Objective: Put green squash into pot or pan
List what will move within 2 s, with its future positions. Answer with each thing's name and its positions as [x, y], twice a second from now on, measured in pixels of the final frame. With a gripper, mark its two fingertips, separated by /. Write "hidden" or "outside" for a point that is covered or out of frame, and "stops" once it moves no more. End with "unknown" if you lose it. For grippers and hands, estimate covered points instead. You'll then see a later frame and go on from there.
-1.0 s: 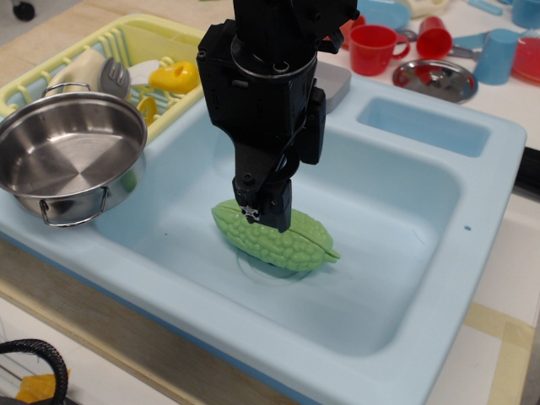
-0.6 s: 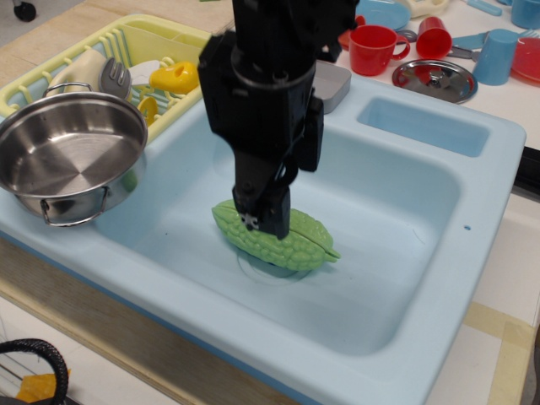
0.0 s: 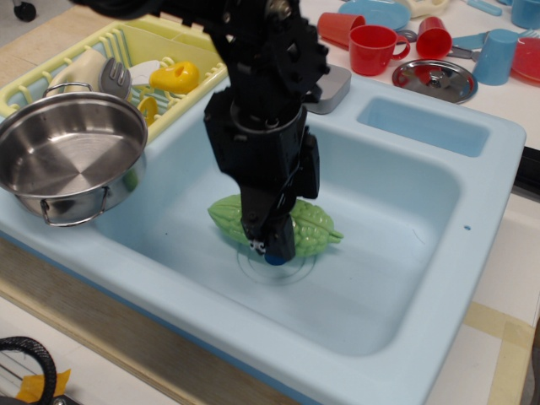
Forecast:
green squash: [273, 224] [269, 217] [237, 192] [164, 143] [91, 93]
black robot gripper: [277, 257]/[294, 211] [273, 252]/[287, 205] [241, 229]/[255, 181] [168, 180]/[185, 132] [95, 132]/[116, 84]

